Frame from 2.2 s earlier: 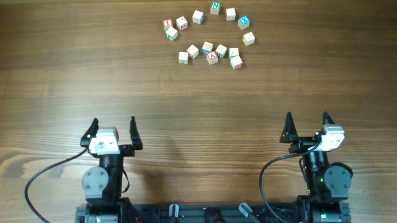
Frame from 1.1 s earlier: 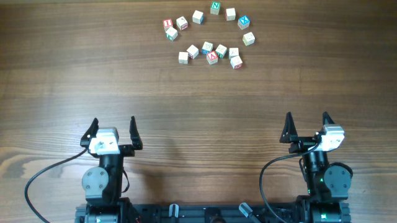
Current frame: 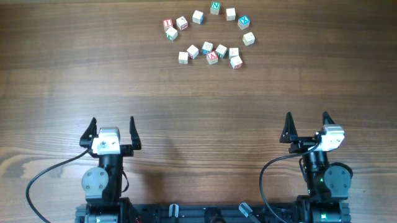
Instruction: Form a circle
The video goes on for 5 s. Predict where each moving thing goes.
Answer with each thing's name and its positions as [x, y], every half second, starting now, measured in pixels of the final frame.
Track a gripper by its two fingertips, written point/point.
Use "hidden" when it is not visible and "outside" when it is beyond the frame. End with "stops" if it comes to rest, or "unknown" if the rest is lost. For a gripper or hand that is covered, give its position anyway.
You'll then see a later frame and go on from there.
robot's left gripper: [96, 118]/[131, 117] [110, 116]/[144, 120] [114, 114]/[148, 121] [145, 114]/[171, 129] [149, 115]/[173, 131] [142, 113]/[166, 122] [140, 96]/[166, 102] [146, 85]/[176, 86] [152, 64]/[180, 70] [165, 58]/[189, 63] [168, 51]/[190, 56]

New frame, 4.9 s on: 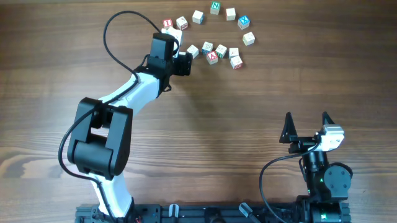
robot's left gripper: [167, 53]/[189, 58] [169, 56]/[191, 60] [172, 54]/[191, 57] [171, 52]/[192, 56] [175, 56]/[193, 59] [184, 57]/[195, 60] [184, 58]/[192, 60] [181, 50]/[189, 52] [198, 68]/[207, 72] [202, 79]/[211, 80] [206, 83]/[215, 83]

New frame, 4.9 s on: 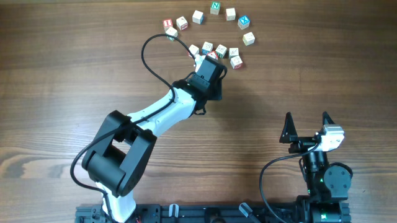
robot's left gripper: [207, 85]/[216, 85] [204, 82]/[214, 82] [205, 82]/[214, 82] [203, 81]/[216, 82] [201, 80]/[216, 81] [185, 80]/[209, 82] [140, 98]/[173, 93] [83, 115]/[114, 94] [66, 144]/[97, 118] [64, 147]/[96, 120] [64, 147]/[96, 120]
robot's right gripper: [289, 113]/[322, 112] [289, 113]/[322, 112] [289, 113]/[322, 112] [289, 113]/[322, 112] [289, 113]/[322, 112] [289, 113]/[322, 112] [289, 113]/[322, 112] [286, 112]/[296, 117] [273, 107]/[289, 113] [255, 79]/[274, 91] [225, 79]/[230, 81]

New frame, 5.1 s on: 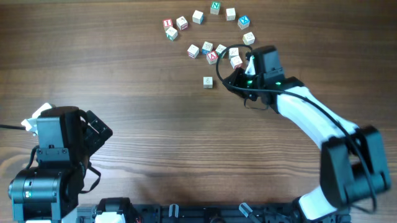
robot's right gripper: [225, 82]/[229, 84] [227, 89]/[227, 90] [223, 82]/[224, 82] [216, 82]/[217, 82] [216, 82]/[217, 82] [215, 82]/[215, 82] [216, 81]/[216, 81] [215, 79]/[215, 79] stops

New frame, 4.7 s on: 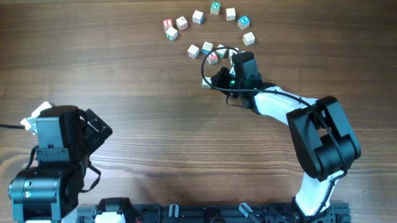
robot's right gripper: [213, 78]/[213, 78] [214, 77]/[214, 77] [216, 81]/[216, 81] [215, 82]/[215, 83] [214, 84]/[215, 84] [214, 84]/[214, 84] [243, 79]/[243, 80] [255, 57]/[269, 62] [248, 38]/[266, 41] [231, 51]/[246, 52] [231, 51]/[243, 52]

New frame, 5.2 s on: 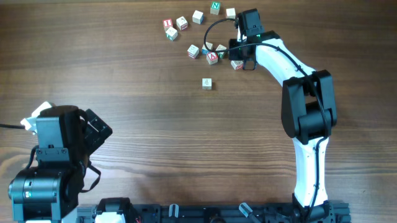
robot's right gripper: [233, 51]/[241, 51] [239, 41]/[246, 41] [278, 69]/[288, 70] [230, 98]/[238, 98] [224, 96]/[231, 97] [210, 103]/[217, 103] [215, 97]/[222, 98] [209, 95]/[229, 97] [199, 62]/[229, 65] [199, 31]/[228, 31] [203, 53]/[224, 40]

